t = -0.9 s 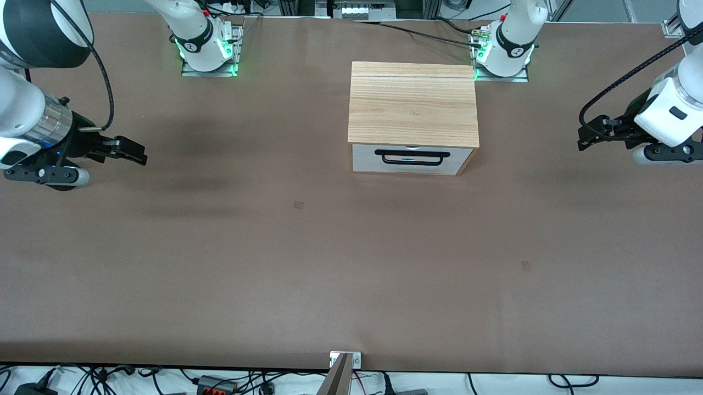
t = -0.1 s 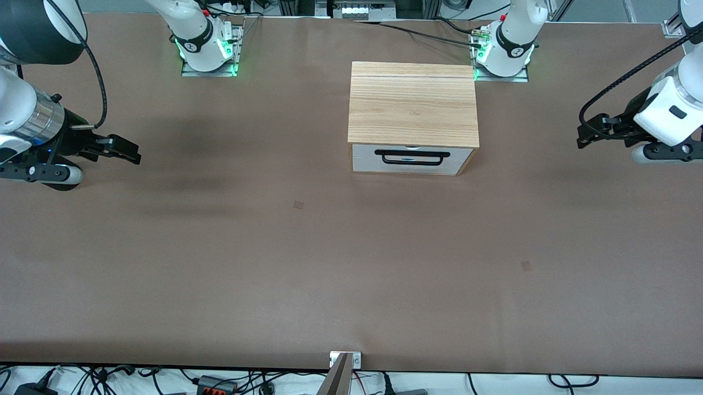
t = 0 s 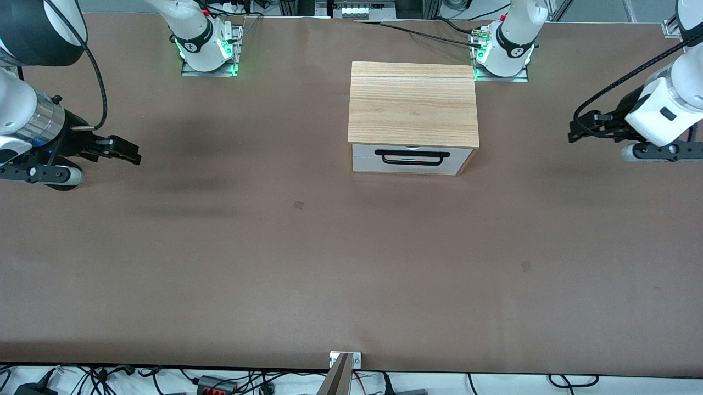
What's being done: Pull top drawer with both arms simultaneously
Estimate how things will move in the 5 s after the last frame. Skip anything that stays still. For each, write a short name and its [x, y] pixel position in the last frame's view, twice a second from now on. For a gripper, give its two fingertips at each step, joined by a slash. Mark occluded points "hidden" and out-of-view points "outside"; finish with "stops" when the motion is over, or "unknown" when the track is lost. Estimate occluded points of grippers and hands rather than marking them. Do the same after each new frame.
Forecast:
top drawer with white front and black handle: [413, 119] [413, 119] [413, 119] [413, 119] [413, 119] [413, 119] [413, 119] [413, 119] [413, 119] [411, 127] [412, 148]
robot's left gripper: [571, 139]/[612, 139] [517, 141]/[547, 146] [490, 159]/[500, 173] [469, 166]/[468, 179] [452, 162]/[449, 172] [441, 159]/[438, 166] [437, 159]/[435, 162] [436, 159]/[436, 161] [436, 160]/[435, 162] [435, 171]/[434, 173] [436, 192]/[436, 194]
robot's right gripper: [99, 159]/[137, 162] [168, 172]/[204, 169] [275, 178]/[301, 176] [342, 183]/[362, 173] [365, 191]/[377, 176] [384, 169]/[392, 154] [391, 164]/[395, 156] [390, 158]/[392, 155] [390, 159]/[391, 156] [388, 170]/[389, 167] [389, 193]/[390, 190]

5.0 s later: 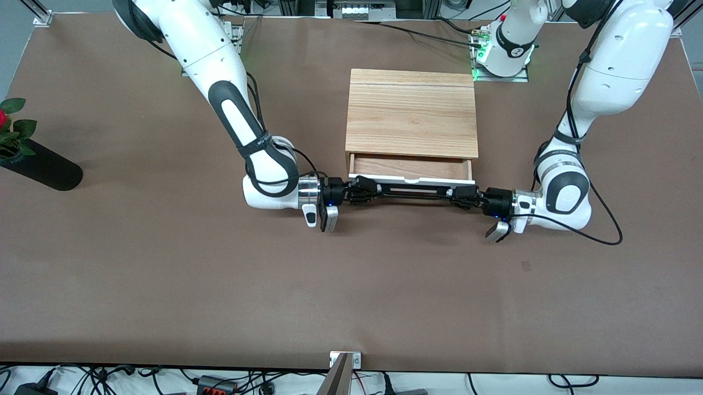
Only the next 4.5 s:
robot's left gripper: [436, 192]/[436, 194] [438, 202]/[437, 204] [452, 204]/[448, 212] [464, 208]/[462, 215] [492, 209]/[508, 217] [528, 186]/[561, 196] [589, 149]/[632, 157] [597, 145]/[641, 148] [590, 145]/[634, 147] [593, 140]/[638, 143]
robot's right gripper: [389, 193]/[390, 190] [389, 202]/[390, 199] [380, 216]/[386, 206] [363, 227]/[370, 219] [317, 236]/[329, 237] [227, 220]/[237, 227] [144, 214]/[153, 224] [104, 193]/[132, 199] [75, 172]/[117, 173] [81, 165]/[124, 164]

